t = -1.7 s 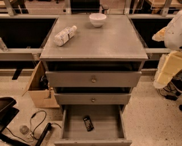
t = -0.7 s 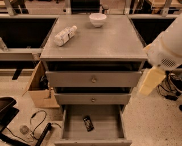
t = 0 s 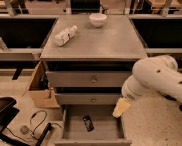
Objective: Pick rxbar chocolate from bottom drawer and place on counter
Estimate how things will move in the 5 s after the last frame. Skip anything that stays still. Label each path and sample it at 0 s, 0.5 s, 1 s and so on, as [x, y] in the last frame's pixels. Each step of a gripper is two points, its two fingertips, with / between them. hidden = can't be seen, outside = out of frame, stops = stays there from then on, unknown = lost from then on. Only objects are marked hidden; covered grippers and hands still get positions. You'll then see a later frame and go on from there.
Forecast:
robot gripper: [115, 116]/[125, 86] [108, 117]/[120, 91] [104, 118]/[117, 95] [101, 119]/[113, 98] [96, 120]/[108, 102] [92, 122]/[102, 106] [89, 123]/[100, 108] [86, 125]/[96, 110] [81, 130]/[90, 115] [78, 133]/[87, 118] [77, 134]/[85, 120]

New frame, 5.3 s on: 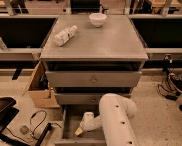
black chocolate rxbar: [88, 123] [88, 123] [88, 123] [88, 124] [88, 124] [88, 125] [88, 125] [91, 124] [98, 125] [106, 123] hidden
robot gripper: [76, 135]/[84, 121] [80, 131]/[87, 119] [80, 132]/[88, 119] [80, 134]/[88, 121] [83, 132]/[89, 123] [85, 129]/[89, 125] [86, 129]/[89, 125] [89, 128]/[92, 125] [97, 129]/[100, 125] [109, 126]/[113, 122] [114, 122]/[117, 118]

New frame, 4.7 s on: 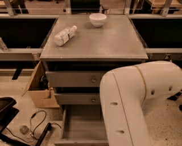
black chocolate rxbar: hidden hidden hidden hidden hidden [120, 76] [118, 72] [115, 62] [116, 54] [117, 53] [120, 52]
robot gripper: [113, 125]/[116, 121] [114, 121]/[117, 116] [115, 112]/[118, 107] [117, 100]/[119, 95] [118, 88]/[120, 82] [121, 81]/[123, 74] [120, 77]/[121, 70] [116, 67]/[118, 59] [116, 60]/[118, 50] [118, 60]/[120, 49] [120, 59]/[122, 48]

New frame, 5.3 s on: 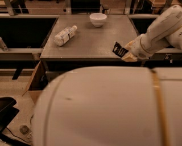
black chocolate rxbar: [122, 52] [127, 49] [119, 46] [123, 44] [127, 43] [123, 40] [121, 45] stops
robot gripper: [122, 59]/[125, 48] [126, 56]/[128, 45] [118, 52]/[121, 40] [122, 50]/[125, 39] [126, 49]/[129, 39] [122, 45]/[124, 36] [123, 47]/[123, 43] [123, 47]/[123, 43] [123, 47]/[123, 43] [124, 48]/[124, 40] [128, 51]/[127, 31]

